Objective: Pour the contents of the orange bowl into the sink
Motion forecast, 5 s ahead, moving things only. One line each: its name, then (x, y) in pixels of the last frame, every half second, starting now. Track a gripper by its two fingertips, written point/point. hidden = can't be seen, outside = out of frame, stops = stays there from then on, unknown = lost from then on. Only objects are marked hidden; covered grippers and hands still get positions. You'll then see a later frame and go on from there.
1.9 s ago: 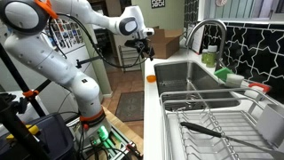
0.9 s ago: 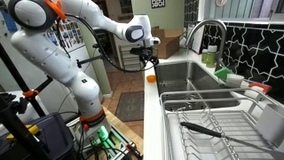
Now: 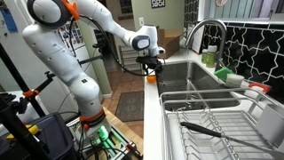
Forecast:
small orange bowl: (151, 79) (151, 79) (151, 79) (151, 79) (151, 77) (151, 71) (150, 68) (157, 67) (175, 68) (188, 65) (192, 64)
gripper: (158, 77)/(148, 75) (158, 79)/(150, 77) (157, 79)/(152, 78) (155, 79)/(154, 79) (155, 77)/(155, 77) (155, 71)/(155, 71) (154, 69)/(154, 68) (160, 67)/(159, 67) (182, 67)/(181, 67) (194, 62)/(194, 63) (196, 58)/(196, 58)

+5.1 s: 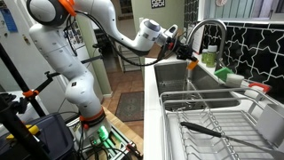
small orange bowl: (192, 64) (193, 65) (198, 51) (199, 46) (198, 49) (193, 60) (183, 68) (171, 71) (159, 75) (153, 78) (149, 81)
gripper: (196, 60)/(196, 60) (197, 61)/(197, 61) (200, 44)/(200, 45) (200, 37)/(200, 38) (200, 41)/(199, 42) (197, 53)/(197, 54) (185, 69)/(185, 69) (168, 76)/(167, 76) (161, 76)/(161, 76) (154, 77)/(154, 77) (152, 82)/(151, 82)

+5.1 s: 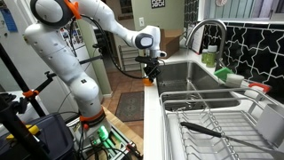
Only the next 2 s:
gripper: (152, 82)/(150, 81) (156, 81)/(148, 79) (156, 82)/(146, 79) (157, 71)/(146, 69) (154, 52)/(146, 51)

